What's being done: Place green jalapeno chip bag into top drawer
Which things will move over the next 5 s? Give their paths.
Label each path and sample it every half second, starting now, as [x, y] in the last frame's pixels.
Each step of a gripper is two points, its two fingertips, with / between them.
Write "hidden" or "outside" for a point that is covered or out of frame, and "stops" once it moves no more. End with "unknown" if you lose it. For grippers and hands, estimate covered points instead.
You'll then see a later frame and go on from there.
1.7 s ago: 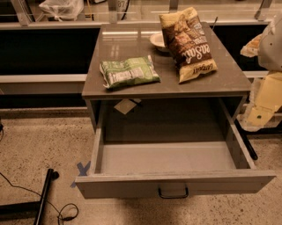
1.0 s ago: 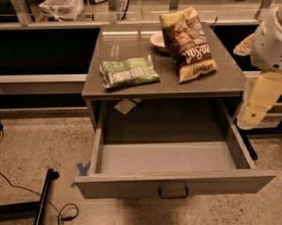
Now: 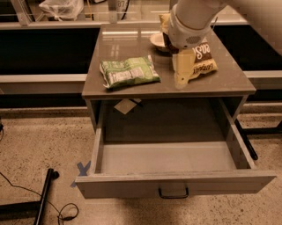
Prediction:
green jalapeno chip bag: [129, 73] [129, 73] [129, 73] [129, 73] [130, 74] [122, 79] [114, 85] [109, 89] stops
robot gripper with yellow fingers: [167, 32]/[180, 86] [145, 47]/[157, 84] [136, 57]/[146, 82] [134, 64]/[142, 80] [132, 71]/[137, 79] [123, 75]/[130, 83] [115, 78]/[122, 88] [110, 81]/[117, 91] stops

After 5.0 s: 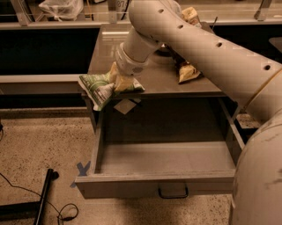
green jalapeno chip bag: [109, 89] [109, 89] [109, 89] [109, 90] [109, 91] [112, 87] [127, 90] [146, 100] [167, 125] [170, 130] [168, 135]
robot gripper with yellow fingers: [110, 81]/[117, 91] [110, 81]/[117, 91] [110, 80]/[118, 92] [110, 80]/[119, 94] [111, 79]/[120, 95] [115, 77]/[121, 85] [130, 76]/[136, 85] [151, 83]/[155, 94] [174, 109]/[176, 120] [176, 117]/[178, 127] [176, 112]/[177, 133]

